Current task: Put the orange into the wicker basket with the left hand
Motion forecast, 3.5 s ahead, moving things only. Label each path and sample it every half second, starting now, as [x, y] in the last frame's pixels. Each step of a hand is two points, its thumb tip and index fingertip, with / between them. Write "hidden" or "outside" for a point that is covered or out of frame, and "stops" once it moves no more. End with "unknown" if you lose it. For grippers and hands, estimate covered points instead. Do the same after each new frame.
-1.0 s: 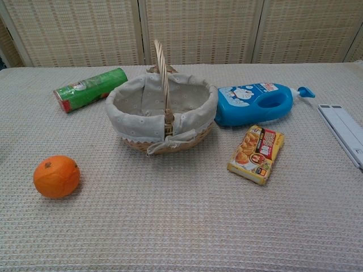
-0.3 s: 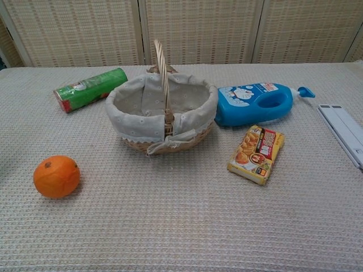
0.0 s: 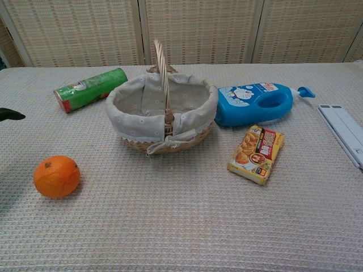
orange: [57, 177] [64, 174] [64, 169] [60, 84] [95, 61] [144, 89] [141, 120] [147, 125]
left robot hand: [0, 173]/[24, 117] [60, 198]/[87, 149] [67, 190]/[88, 148] [68, 104]/[80, 72] [103, 82]/[116, 49] [150, 109]/[163, 69] [135, 98]/[153, 47] [35, 115]/[64, 70]

